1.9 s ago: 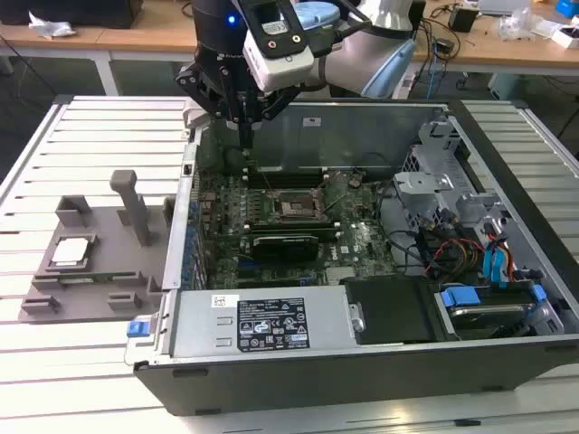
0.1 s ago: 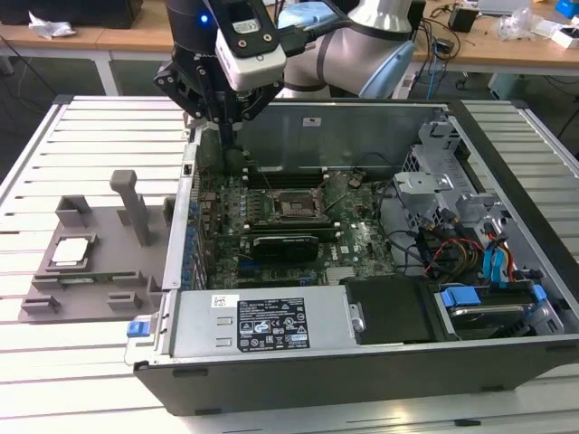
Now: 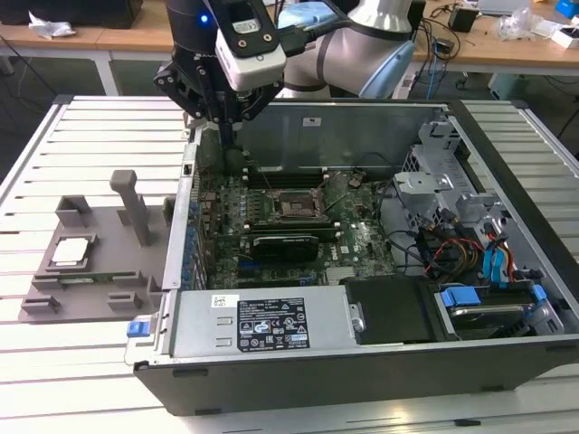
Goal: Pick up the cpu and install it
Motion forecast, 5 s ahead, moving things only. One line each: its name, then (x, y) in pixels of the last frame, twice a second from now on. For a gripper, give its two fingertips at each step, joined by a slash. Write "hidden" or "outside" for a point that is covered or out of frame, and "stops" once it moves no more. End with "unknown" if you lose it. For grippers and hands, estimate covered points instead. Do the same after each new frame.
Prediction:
gripper: (231, 149)/(231, 149) (220, 149)/(219, 149) (213, 149)/(213, 149) (207, 149)/(206, 149) (196, 150)/(196, 150) (190, 150)/(189, 150) (182, 150)/(182, 150) (174, 150)/(174, 150) (166, 150)/(165, 150) (159, 150)/(159, 150) (152, 150)/(152, 150)

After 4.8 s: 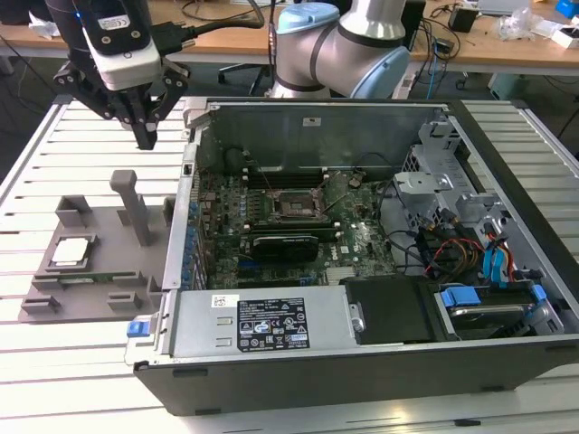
gripper: (155, 150)/(155, 150) (149, 150)/(148, 150) (142, 150)/(141, 150) (135, 150)/(134, 150) (127, 150)/(126, 150) (120, 150)/(120, 150) (114, 150)/(114, 150) (106, 150)/(106, 150) (98, 150)/(97, 150) (86, 150)/(86, 150) (78, 150)/(77, 150)

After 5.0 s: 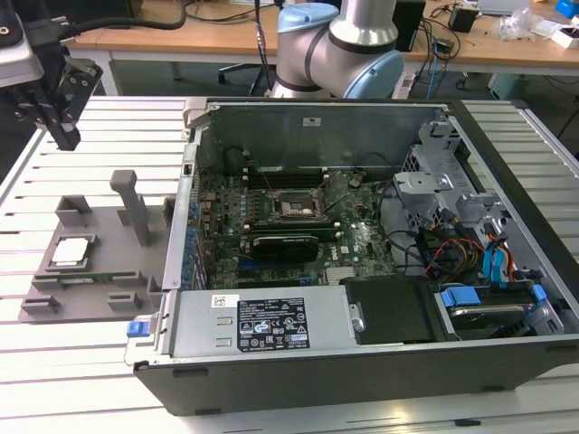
gripper: (78, 150)/(77, 150) (69, 150)/(68, 150) (59, 151)/(58, 151) (50, 151)/(49, 151) (38, 151)/(37, 151) (27, 151)/(27, 151) (18, 151)/(17, 151) (10, 151)/(10, 151) (2, 151)/(2, 151) outside outside

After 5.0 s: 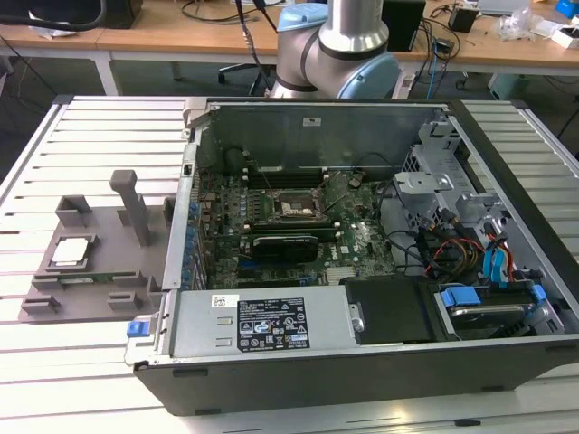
gripper: outside outside outside outside (0, 151)/outside (14, 149)/outside (14, 149)/outside (14, 150)/outside (11, 151)/outside (12, 152)/outside (13, 155)/outside

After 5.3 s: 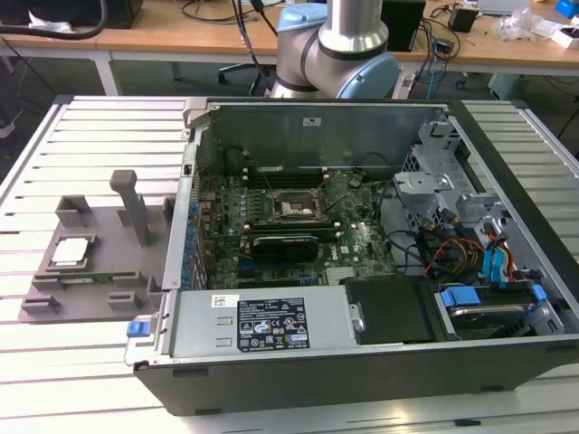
gripper: (14, 156)/outside (15, 158)/outside (16, 159)/outside (17, 160)/outside (18, 161)/outside (18, 162)/outside (19, 163)/outside (20, 165)/outside stops

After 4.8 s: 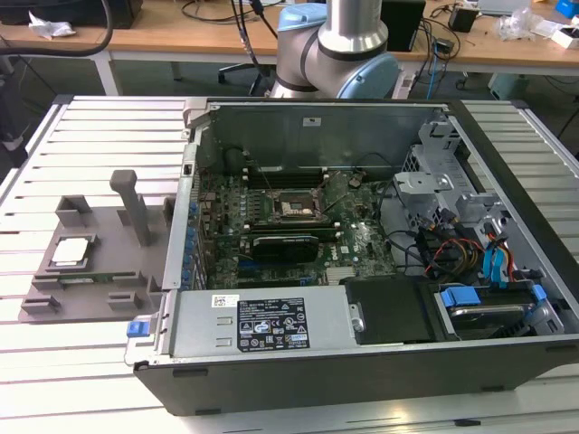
gripper: (22, 168)/outside (23, 169)/outside (23, 170)/outside (24, 171)/outside (25, 172)/outside (26, 173)/outside (26, 174)/outside stops

